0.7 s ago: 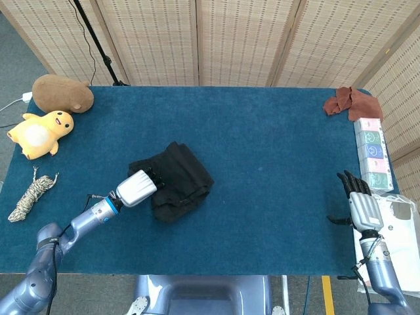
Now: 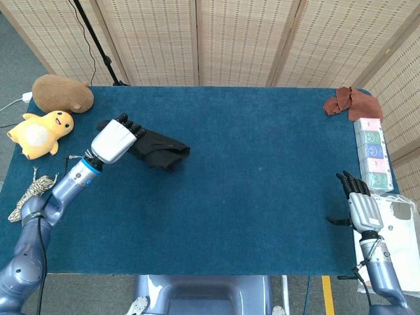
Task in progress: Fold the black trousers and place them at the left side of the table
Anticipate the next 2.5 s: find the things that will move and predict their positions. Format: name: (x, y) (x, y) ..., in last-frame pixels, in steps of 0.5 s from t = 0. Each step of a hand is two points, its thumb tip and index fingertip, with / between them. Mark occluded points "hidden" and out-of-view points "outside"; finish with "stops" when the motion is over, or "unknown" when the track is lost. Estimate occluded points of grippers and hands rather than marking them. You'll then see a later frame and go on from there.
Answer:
black trousers: (151, 146) (105, 136) (80, 165) (83, 183) (81, 189) (80, 191)
left robot hand: (139, 142)/(145, 132) (93, 132)/(100, 120) (67, 158)/(73, 146) (67, 190)/(78, 168) (54, 209)/(66, 170) (49, 211)/(59, 166)
right robot hand: (326, 217)/(336, 174) (324, 219)/(333, 175) (320, 220)/(327, 177) (317, 223)/(324, 178) (318, 224)/(324, 179) (322, 224)/(329, 179)

